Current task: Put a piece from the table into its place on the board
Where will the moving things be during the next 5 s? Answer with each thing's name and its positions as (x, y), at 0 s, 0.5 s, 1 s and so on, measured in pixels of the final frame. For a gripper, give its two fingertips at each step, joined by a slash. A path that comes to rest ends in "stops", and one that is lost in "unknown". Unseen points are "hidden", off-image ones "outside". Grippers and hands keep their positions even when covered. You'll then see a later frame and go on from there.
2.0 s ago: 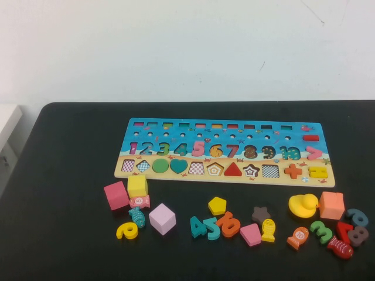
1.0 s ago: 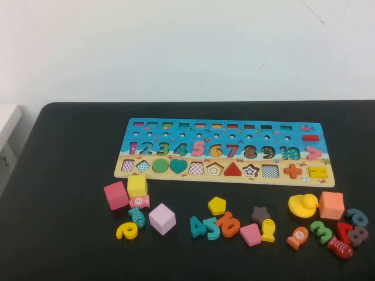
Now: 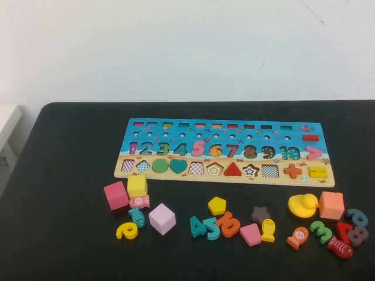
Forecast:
robot's right gripper: outside outside outside outside outside outside outside outside outside (286, 213)/(287, 212) (211, 201)/(239, 196)

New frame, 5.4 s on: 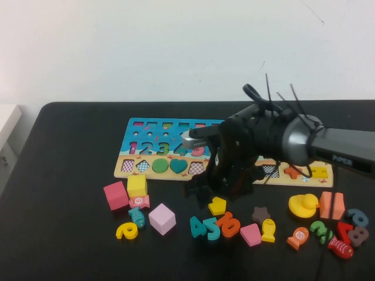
yellow pentagon piece: (217, 206) (217, 206) (216, 205) (223, 167) (222, 161) (217, 168) (215, 170) (218, 168) (218, 168) (218, 170) (220, 171)
wooden number and shape puzzle board: (224, 152) (224, 152) (224, 152) (224, 152) (224, 152) (225, 153) (226, 154) (226, 154) (227, 154) (229, 155) (231, 156)
robot's right gripper: (201, 202)/(227, 196) (205, 209)/(228, 204) (206, 206)/(224, 202) (217, 161)/(234, 159) (213, 162)/(230, 161) (208, 160)/(225, 158) (206, 169)/(223, 168) (210, 166)/(227, 165) (209, 167)/(226, 166) (209, 169)/(226, 167) (210, 172)/(230, 170)

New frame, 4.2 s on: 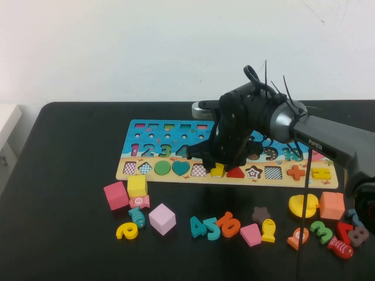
yellow pentagon piece: (217, 169) (219, 170) (221, 172) (222, 172) (224, 172) stops
wooden number and shape puzzle board: (227, 155) (230, 156) (232, 156) (233, 157) (234, 156) stops
robot's right gripper: (209, 168)/(226, 167) (210, 170)/(227, 169) (209, 169)/(232, 167) (209, 158)/(218, 156) (212, 170)/(213, 170) (213, 164)/(214, 164) (232, 156)/(233, 156) (228, 60)/(228, 59) (250, 64)/(252, 63) outside outside

